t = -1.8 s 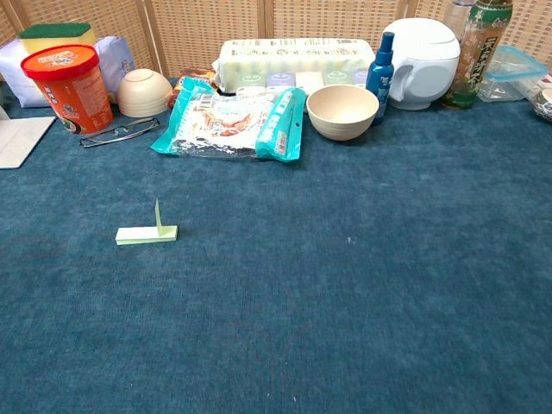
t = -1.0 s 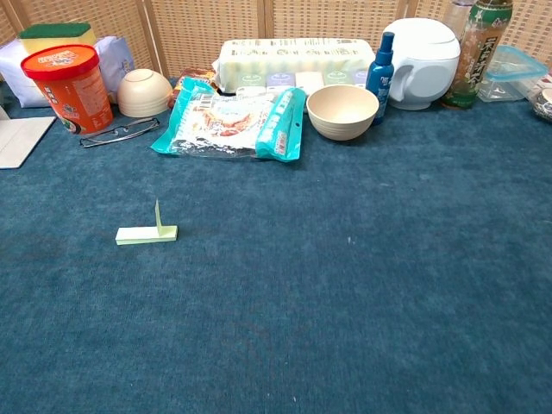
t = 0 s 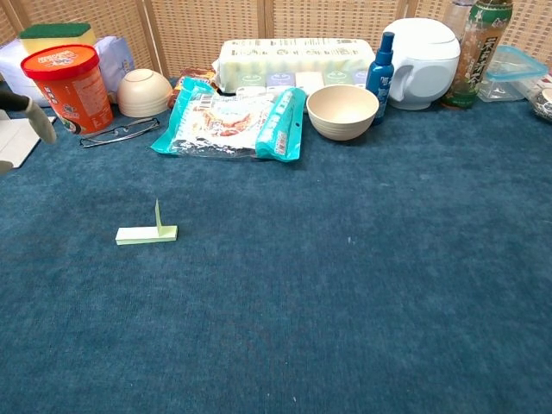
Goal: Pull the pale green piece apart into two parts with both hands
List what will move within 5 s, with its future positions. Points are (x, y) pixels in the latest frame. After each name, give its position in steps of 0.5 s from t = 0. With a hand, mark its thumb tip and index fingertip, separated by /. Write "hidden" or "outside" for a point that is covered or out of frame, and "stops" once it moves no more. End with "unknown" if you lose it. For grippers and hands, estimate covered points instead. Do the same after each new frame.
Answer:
pale green sticky note pad: (147, 235) (147, 235) (147, 235) (147, 235) (147, 235) (147, 235) (145, 236) (150, 224) (117, 151) (112, 132) (118, 114)
pale green paper strip: (154, 226) (154, 226) (154, 226) (154, 226) (154, 226) (154, 226) (152, 228) (158, 218) (123, 141) (118, 120) (124, 101)
left robot hand: (10, 165)/(52, 141) (42, 199)/(68, 174) (70, 222)/(88, 198) (96, 232)/(111, 211) (112, 241)/(126, 222) (118, 243)/(131, 225) (120, 246)/(131, 229) (123, 231)/(134, 215) (89, 159)/(101, 142) (81, 136)/(96, 120) (85, 117)/(103, 101)

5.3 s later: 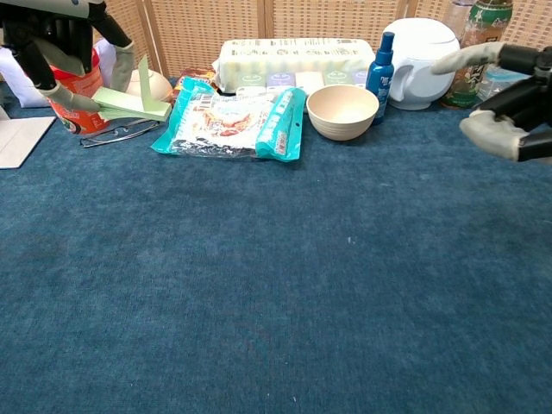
pale green sticky note pad: (132, 106) (160, 109) (192, 132) (228, 146) (244, 155) (251, 160) (258, 162) (266, 154) (266, 148) (263, 148) (261, 151)
pale green paper strip: (139, 92) (169, 98) (203, 123) (240, 139) (257, 148) (265, 153) (273, 156) (278, 148) (278, 142) (278, 143) (280, 146)
left robot hand: (98, 108)/(117, 91) (127, 109)/(145, 95) (159, 128)/(179, 115) (194, 142)/(214, 129) (210, 150)/(230, 136) (217, 154)/(237, 140) (224, 156)/(244, 143) (233, 149)/(251, 136) (233, 143)/(251, 129) (230, 144)/(248, 130) (228, 146)/(247, 133)
right robot hand: (462, 125)/(432, 69) (412, 116)/(386, 83) (385, 121)/(359, 89) (344, 132)/(316, 100) (312, 145)/(283, 115) (302, 150)/(273, 121) (300, 144)/(270, 114) (303, 145)/(275, 119) (307, 143)/(284, 124) (307, 139)/(288, 126) (306, 138)/(293, 131)

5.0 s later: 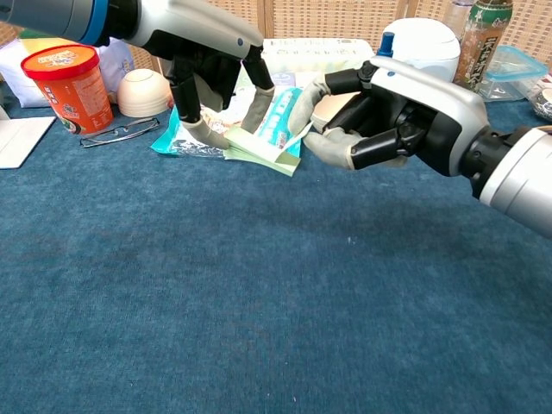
pale green sticky note pad: (261, 151) (264, 154) (261, 154) (256, 150) (236, 148) (195, 149) (150, 137) (151, 147) (187, 185) stops
pale green paper strip: (280, 146) (280, 148) (282, 147) (284, 144) (302, 136) (361, 151) (409, 207) (401, 219) stops
left robot hand: (228, 146)/(247, 133) (230, 148)/(249, 135) (227, 150)/(246, 136) (223, 152)/(241, 136) (205, 154)/(223, 137) (164, 149)/(181, 135) (123, 139)/(137, 125) (114, 141)/(135, 120) (93, 138)/(143, 90) (34, 122)/(84, 66) outside
right robot hand: (306, 138)/(293, 131) (301, 138)/(291, 133) (300, 136)/(293, 133) (310, 131)/(303, 128) (329, 126)/(324, 123) (368, 125)/(360, 116) (422, 146)/(392, 109) (446, 151)/(421, 82) (470, 141)/(445, 71) (511, 125)/(484, 64) (550, 112)/(525, 62)

